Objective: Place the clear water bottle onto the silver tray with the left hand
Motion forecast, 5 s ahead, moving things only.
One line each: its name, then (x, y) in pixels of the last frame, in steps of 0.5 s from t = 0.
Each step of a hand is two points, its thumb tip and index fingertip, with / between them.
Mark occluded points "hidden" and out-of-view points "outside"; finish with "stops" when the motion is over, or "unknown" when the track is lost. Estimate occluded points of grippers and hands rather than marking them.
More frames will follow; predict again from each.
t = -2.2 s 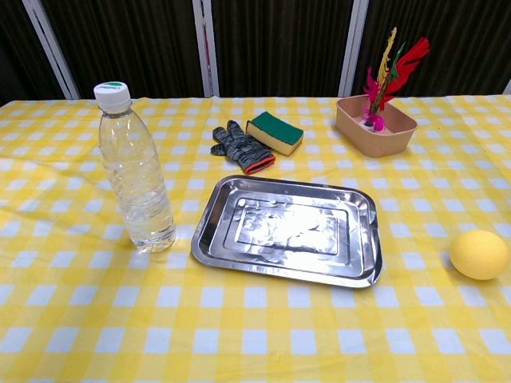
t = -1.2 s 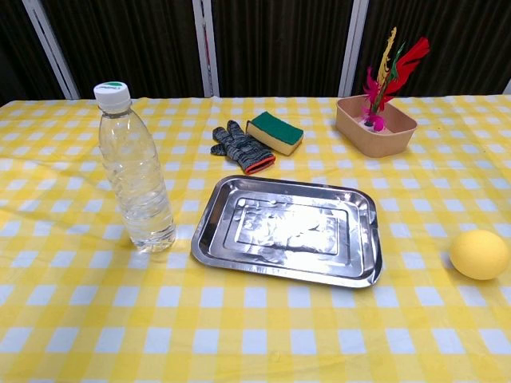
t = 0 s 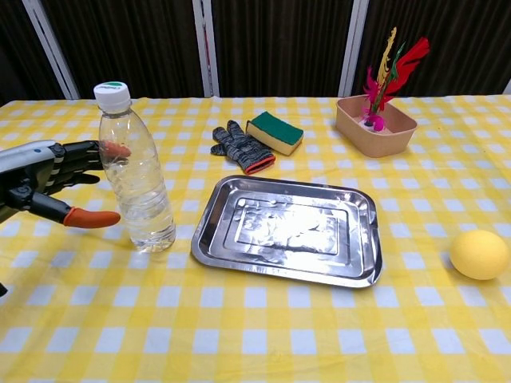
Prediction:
clear water bottle: (135, 172) (148, 171) (145, 161) (157, 117) (196, 67) (203, 14) (170, 56) (158, 85) (209, 25) (171, 24) (128, 50)
left robot hand: (119, 217)/(129, 152) (159, 209)/(167, 158) (158, 187)/(168, 155) (173, 143)/(183, 114) (213, 87)/(224, 63) outside (169, 114)/(181, 93) (174, 108)/(186, 85) outside (148, 60)/(167, 42) (143, 73)/(162, 54)

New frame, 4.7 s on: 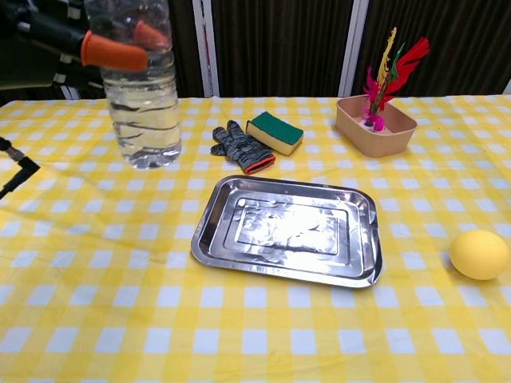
clear water bottle: (132, 40) (126, 57) (263, 101) (91, 87) (177, 136) (84, 110) (147, 122) (249, 135) (272, 148) (271, 160) (269, 165)
left robot hand: (148, 60)/(167, 42) (140, 81)/(158, 61) (279, 125)/(291, 100) (108, 111)/(130, 86) (191, 162)/(209, 133) (98, 137)/(121, 111) (158, 147)/(172, 120) (263, 159)/(265, 132) (285, 171)/(287, 144) (283, 187)/(286, 159) (278, 209)/(276, 156)

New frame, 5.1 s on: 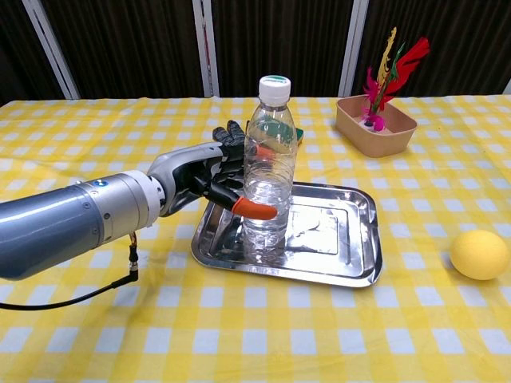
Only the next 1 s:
left robot hand: (276, 213)/(274, 155) (169, 184)/(185, 112) outside

